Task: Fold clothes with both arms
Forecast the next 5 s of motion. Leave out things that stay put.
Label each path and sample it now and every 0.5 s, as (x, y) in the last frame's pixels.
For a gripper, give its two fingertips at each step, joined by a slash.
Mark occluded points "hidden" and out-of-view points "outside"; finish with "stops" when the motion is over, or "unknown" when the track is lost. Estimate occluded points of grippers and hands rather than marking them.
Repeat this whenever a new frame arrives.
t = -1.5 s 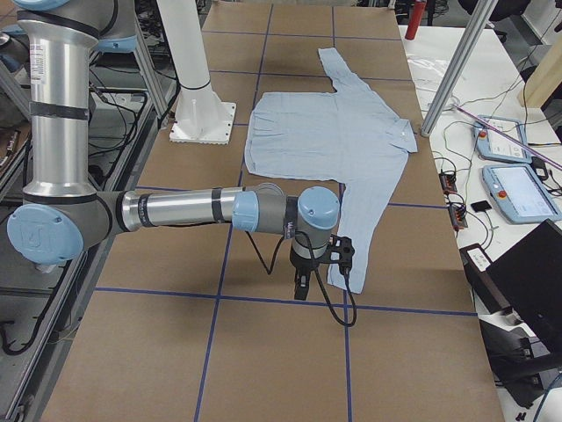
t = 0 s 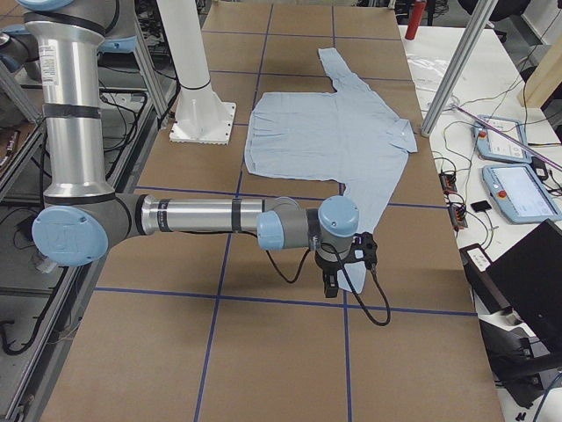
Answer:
robot's right gripper: (323, 260)/(326, 290) (337, 262)/(345, 291) (343, 259)/(351, 284) (340, 264)/(349, 289) (341, 268)/(349, 293) (338, 269)/(345, 292) (336, 273)/(343, 292) (337, 274)/(343, 292) (339, 274)/(343, 287) (343, 272)/(345, 281) (343, 273)/(345, 279)

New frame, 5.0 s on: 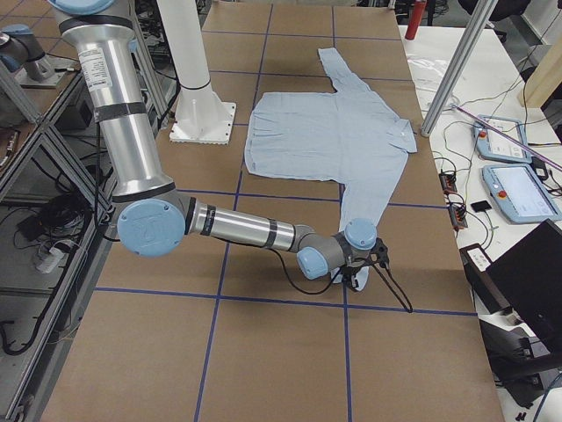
light blue shirt: (334, 147) (333, 145) (333, 142) (332, 140) (331, 137) (329, 134) stops
robot's left gripper: outside outside outside outside outside outside/(339, 2) outside/(340, 2) outside/(340, 2) outside/(341, 3) (338, 14)/(337, 20) (322, 32)/(324, 38)
robot's right gripper: (343, 273)/(345, 279) (346, 272)/(346, 272) (355, 237)/(355, 237) (362, 171)/(362, 171) (354, 115)/(354, 115) (350, 95)/(350, 96) (348, 101)/(348, 101) (346, 95)/(348, 99) (342, 83)/(348, 97) (338, 80)/(343, 92) (338, 90)/(342, 104)

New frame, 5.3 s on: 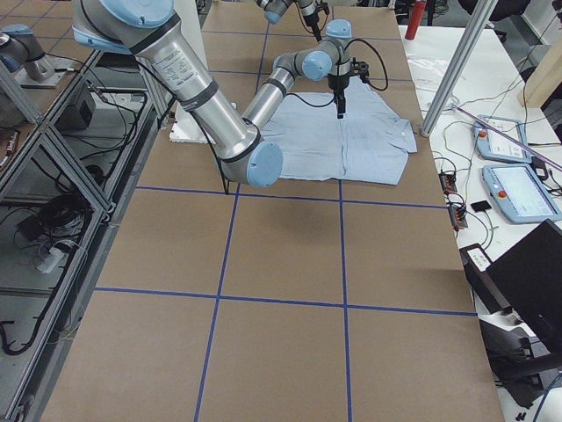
robot's left gripper: (319, 39)/(321, 46) (321, 43)/(323, 50) (322, 46)/(324, 52) (323, 49)/(324, 53) (323, 50)/(323, 52) (324, 50)/(324, 50) (328, 48)/(328, 48) (346, 56)/(346, 56) (365, 76)/(365, 76) (357, 102)/(357, 102) (347, 118)/(347, 118)
robot's right gripper: (336, 103)/(340, 117) (335, 107)/(339, 122) (335, 108)/(339, 123) (335, 109)/(339, 124) (335, 108)/(338, 123) (334, 110)/(338, 125) (333, 113)/(337, 129) (332, 133)/(337, 149) (329, 162)/(336, 180) (330, 173)/(337, 192) (329, 174)/(337, 193)

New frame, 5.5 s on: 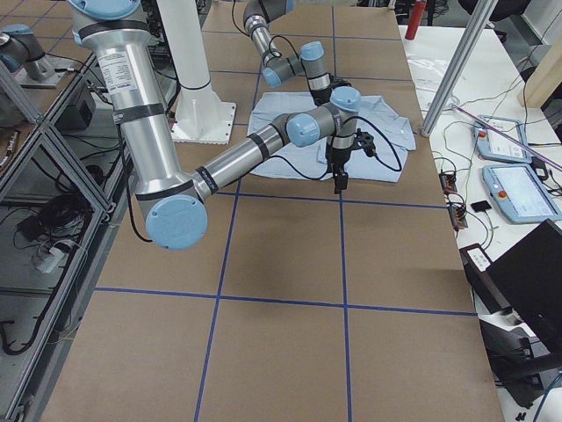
robot's left gripper: (328, 133)/(335, 134) (323, 126)/(334, 128) (312, 98)/(318, 103) (301, 71)/(303, 78) (296, 59)/(297, 66) (295, 58)/(296, 65) (295, 58)/(296, 65) (295, 58)/(296, 66) (295, 58)/(296, 66) (295, 60)/(296, 67) (281, 70)/(282, 79)
robot's right gripper: (330, 173)/(337, 192) (329, 168)/(336, 187) (316, 153)/(320, 173) (293, 153)/(294, 172) (269, 154)/(269, 171) (260, 162)/(259, 178) (258, 167)/(257, 180) (256, 170)/(256, 180) (255, 173)/(254, 178) (255, 174)/(255, 174) (256, 164)/(256, 164)

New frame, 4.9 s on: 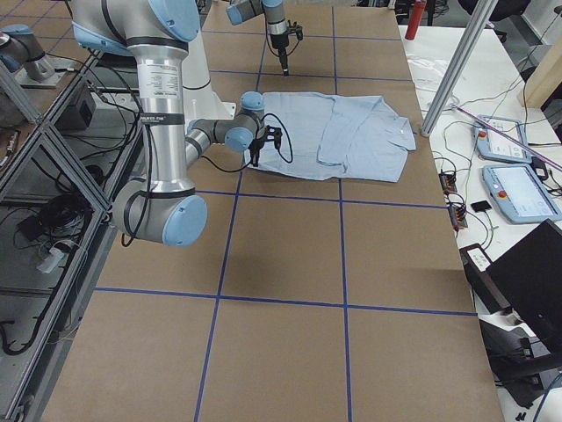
light blue shirt: (328, 136) (329, 136) (329, 135) (329, 135) (330, 135) (331, 135) (332, 135) (333, 135) (335, 134) (339, 134) (342, 134)
robot's left gripper: (287, 67)/(288, 75) (267, 81)/(268, 90) (268, 86)/(269, 96) (268, 87)/(269, 96) (268, 89)/(269, 98) (268, 90)/(268, 98) (268, 94)/(268, 96) (267, 94)/(267, 94) (278, 82)/(278, 82) (289, 73)/(289, 73) (289, 73)/(289, 73)
robot's right gripper: (255, 167)/(255, 167) (258, 158)/(258, 158) (260, 156)/(260, 156) (262, 156)/(262, 156) (262, 156)/(262, 156) (264, 155)/(264, 155) (266, 156)/(266, 156) (268, 155)/(268, 155) (271, 155)/(271, 155) (281, 153)/(281, 154) (284, 154)/(284, 154)

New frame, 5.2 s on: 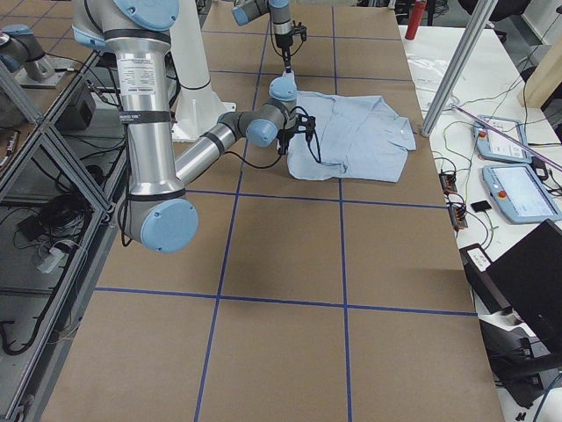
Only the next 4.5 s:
light blue shirt: (343, 134) (349, 134) (357, 134) (363, 134) (366, 134) stops
robot's left gripper: (289, 73)/(289, 73) (304, 67)/(304, 67) (335, 64)/(335, 64) (360, 68)/(360, 69) (368, 78)/(368, 78) (370, 82)/(370, 82) (372, 85)/(372, 85) (371, 83)/(373, 85) (368, 75)/(373, 81) (367, 73)/(372, 79)
robot's right gripper: (285, 153)/(285, 153) (302, 145)/(302, 145) (338, 139)/(338, 139) (367, 138)/(367, 138) (379, 143)/(379, 143) (385, 154)/(385, 154) (386, 154)/(386, 154) (387, 150)/(385, 158) (371, 150)/(368, 168) (345, 161)/(343, 178)

